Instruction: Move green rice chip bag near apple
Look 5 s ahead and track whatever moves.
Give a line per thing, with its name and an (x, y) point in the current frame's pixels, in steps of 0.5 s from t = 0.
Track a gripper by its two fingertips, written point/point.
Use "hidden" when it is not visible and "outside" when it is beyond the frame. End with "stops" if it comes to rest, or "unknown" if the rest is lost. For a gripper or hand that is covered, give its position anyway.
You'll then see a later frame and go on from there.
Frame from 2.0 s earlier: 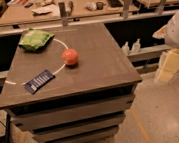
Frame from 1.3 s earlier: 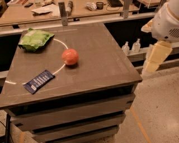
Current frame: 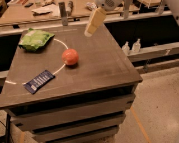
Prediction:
robot gripper with yellow fingers: (88, 35)/(91, 1) (72, 35)/(78, 2) (64, 34)/(72, 3) (61, 34)/(69, 5) (56, 36)/(64, 10) (55, 39)/(62, 15) (51, 43)/(56, 18) (47, 45)/(51, 18) (44, 47)/(46, 18) (45, 50)/(45, 19) (44, 51)/(43, 20)

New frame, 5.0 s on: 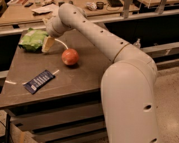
green rice chip bag: (36, 40) (34, 38) (33, 37) (33, 35) (33, 34) (36, 33) (41, 30) (48, 30) (54, 31) (58, 31) (61, 32)
robot gripper with yellow fingers: (44, 51)/(43, 20) (42, 47)/(41, 25) (40, 42)/(40, 31) (38, 38)/(38, 34) (38, 37)/(38, 33) (41, 33)/(41, 30) (46, 28)/(46, 25) (53, 28)/(54, 25) (60, 29)/(60, 26) (63, 29)/(64, 27) (67, 30)/(67, 27)

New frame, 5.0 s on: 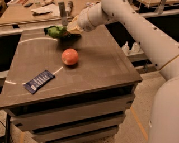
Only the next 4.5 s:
green rice chip bag: (61, 32) (65, 34) (68, 35) (71, 36) (74, 37) (77, 38) (77, 38) (78, 39) (79, 41) (79, 41)
robot gripper with yellow fingers: (67, 30)/(67, 27) (72, 32)/(72, 29) (76, 34)/(76, 31) (79, 35)/(79, 32) (83, 37)/(83, 34) (85, 38)/(86, 35) (86, 39)/(86, 36) (86, 42)/(88, 37) (87, 47)/(91, 36) (90, 51)/(100, 25)

